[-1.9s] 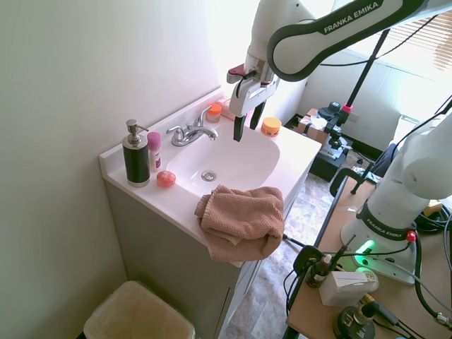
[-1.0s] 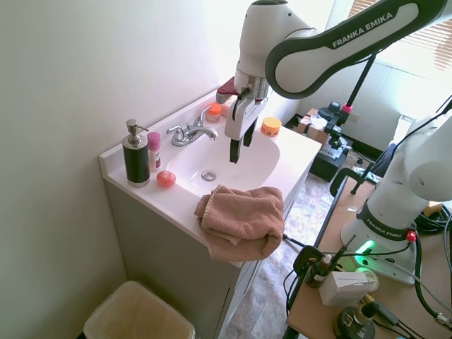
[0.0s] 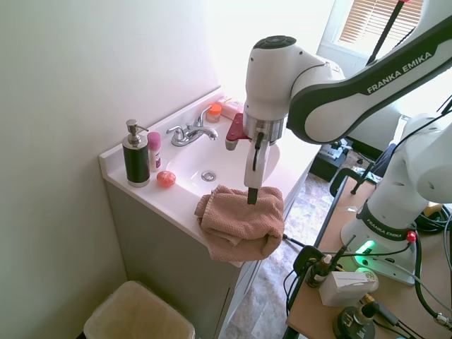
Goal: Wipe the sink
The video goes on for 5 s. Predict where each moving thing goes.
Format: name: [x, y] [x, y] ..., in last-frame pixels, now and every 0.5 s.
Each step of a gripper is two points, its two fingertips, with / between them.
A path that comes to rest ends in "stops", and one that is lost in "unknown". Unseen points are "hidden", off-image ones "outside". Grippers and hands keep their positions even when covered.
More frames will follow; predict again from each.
pinkish-brown towel: [241, 222] [241, 222] [241, 222] [241, 222] [241, 222] [238, 222] [222, 208] [216, 194] [226, 187] [233, 180] [231, 174]
robot gripper: [251, 203]/[257, 182] [250, 217]/[254, 194] [248, 226]/[252, 205] [248, 225]/[251, 209] [248, 225]/[249, 214] [244, 223]/[245, 219] [225, 208]/[227, 205] [220, 190]/[222, 187] [228, 183]/[231, 180] [235, 176]/[238, 173] [233, 169]/[236, 166]

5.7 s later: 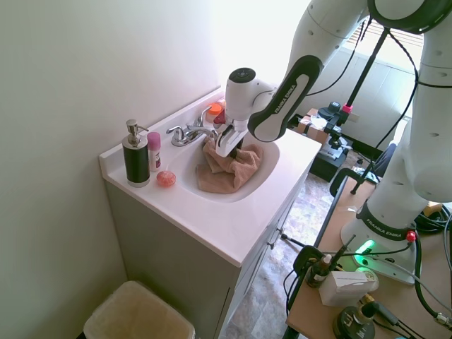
pinkish-brown towel: [227, 166] [228, 161] [227, 155] [231, 161] [232, 168] [226, 175] [219, 180] [224, 183] [227, 182] [233, 186] [238, 192]
robot gripper: [230, 159]/[233, 157] [229, 153]/[232, 151] [227, 150]/[230, 148] [235, 161]/[237, 159] [235, 168]/[237, 165] [228, 178]/[230, 175] [223, 189]/[225, 186] [230, 192]/[232, 189] [234, 189]/[237, 186] [243, 187]/[245, 184] [249, 190]/[250, 186]

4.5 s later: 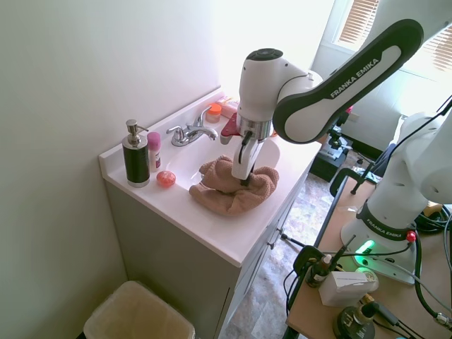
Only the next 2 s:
pinkish-brown towel: [234, 186] [238, 193] [241, 201] [240, 211] [241, 213]
robot gripper: [244, 186]/[246, 184] [249, 190]/[251, 187] [253, 197]/[254, 193] [253, 211]/[255, 207] [252, 213]/[255, 200]

